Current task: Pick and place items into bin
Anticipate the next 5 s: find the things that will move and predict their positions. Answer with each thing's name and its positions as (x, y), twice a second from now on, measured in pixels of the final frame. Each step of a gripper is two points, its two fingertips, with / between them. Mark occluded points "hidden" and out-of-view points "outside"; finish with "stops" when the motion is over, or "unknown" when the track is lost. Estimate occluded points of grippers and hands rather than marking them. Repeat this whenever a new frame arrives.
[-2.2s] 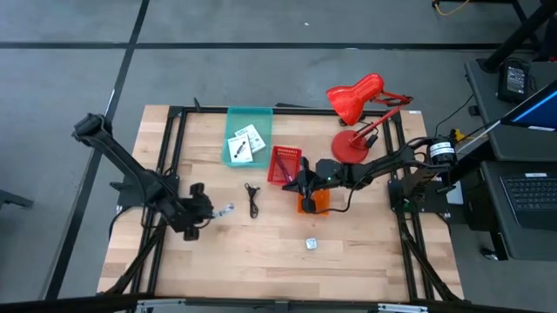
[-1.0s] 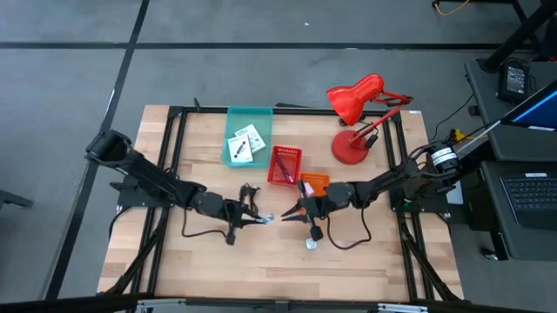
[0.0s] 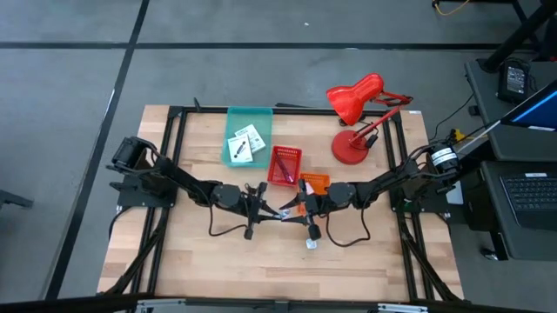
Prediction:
light blue utility knife: (280, 215) (284, 213) (284, 213) (285, 207) (285, 189) (283, 171) (284, 164) stops
robot's left gripper: (281, 218)/(281, 219) (283, 217)/(282, 218) (279, 214)/(278, 219) (258, 212)/(258, 212) (255, 206)/(255, 207) (253, 202)/(253, 202) stops
robot's right gripper: (282, 220)/(279, 211) (281, 217)/(280, 214) (281, 217)/(281, 216) (281, 215)/(281, 214) (277, 188)/(277, 187) (277, 169)/(277, 169) (283, 167)/(283, 166) (285, 167)/(285, 165) (284, 169)/(286, 164) (282, 187)/(283, 180) (290, 226)/(288, 219)

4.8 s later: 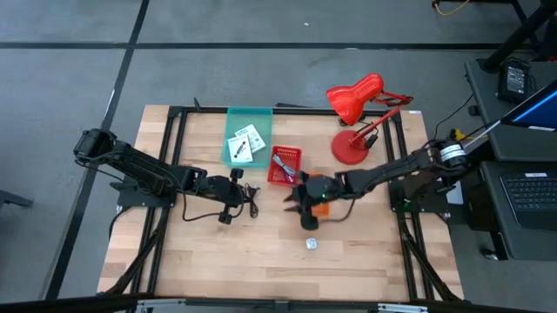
robot's right gripper: (284, 210)/(284, 203) (303, 246)/(302, 239) (317, 245)/(317, 237) (315, 248)/(315, 241) (315, 249)/(315, 241) (316, 245)/(316, 239) (316, 245)/(316, 239) (315, 250)/(316, 235) (311, 253)/(311, 239) (311, 249)/(311, 240) (309, 247)/(310, 239)

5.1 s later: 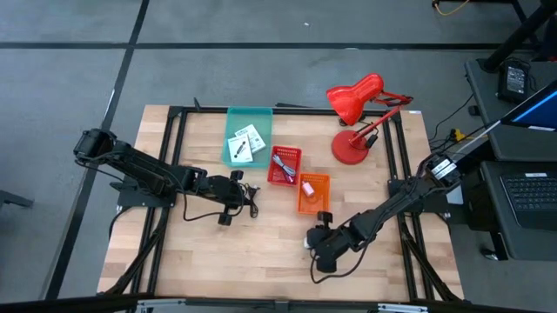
small white and green box: (309, 243) (311, 233) (311, 223) (313, 214) (317, 206) hidden hidden hidden hidden (312, 198) (312, 198)
robot's right gripper: (309, 247)/(309, 240) (310, 243)/(310, 235) (309, 230)/(310, 222) (312, 219)/(313, 211) (316, 209)/(319, 202) (314, 205)/(317, 199) (315, 207)/(318, 200) (314, 205)/(318, 197) (312, 204)/(314, 197) (313, 205)/(313, 205) (305, 212)/(305, 212)

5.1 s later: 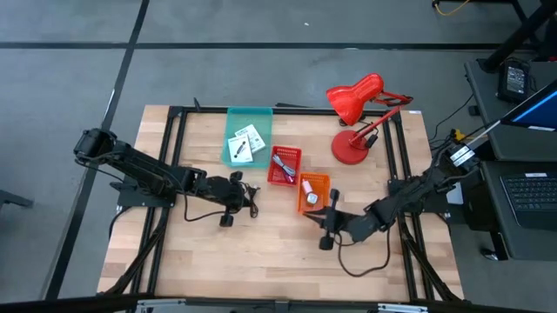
robot's left gripper: (253, 205)/(253, 206) (257, 207)/(257, 207) (262, 221)/(262, 221) (259, 217)/(259, 218) (254, 213)/(258, 218) (251, 208)/(257, 214) (250, 204)/(257, 209) (250, 204)/(257, 209) (252, 205)/(254, 207) (246, 209)/(247, 210) (246, 208)/(247, 209)

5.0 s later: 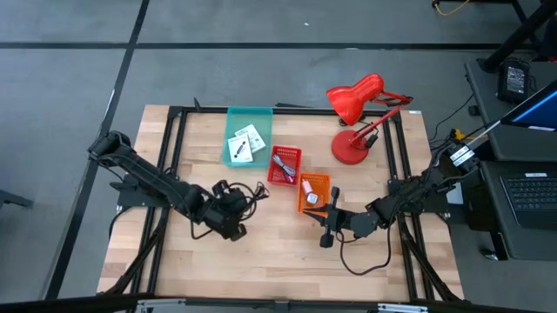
bundled black cable: (255, 198) (271, 208) (273, 197) (280, 176) (284, 166) (287, 158) (289, 156) (288, 156) (286, 161) (285, 165) (285, 167)
robot's left gripper: (246, 208)/(247, 209) (262, 214)/(262, 216) (269, 205)/(269, 207) (274, 187)/(274, 188) (279, 177)/(280, 178) (280, 176)/(281, 178) (281, 175)/(282, 176) (278, 171)/(279, 173) (277, 168)/(279, 171) stops

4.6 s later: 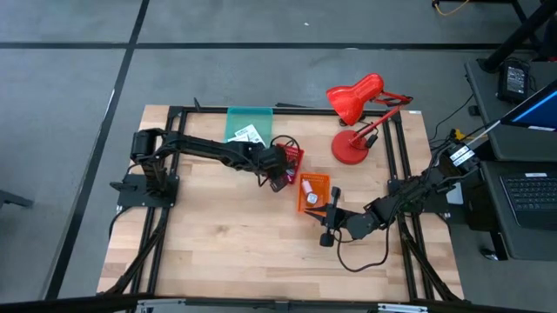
robot's left gripper: (277, 167)/(280, 172) (279, 166)/(280, 168) (265, 199)/(265, 199) (248, 190)/(248, 190) (235, 180)/(235, 180) (227, 175)/(227, 175) (223, 171)/(223, 171) (221, 165)/(221, 165) stops
robot's right gripper: (305, 211)/(306, 210) (308, 217)/(308, 216) (315, 222)/(315, 222) (310, 205)/(310, 205) (326, 185)/(326, 185) (335, 182)/(335, 182) (342, 180)/(342, 180) (346, 181)/(346, 181) stops

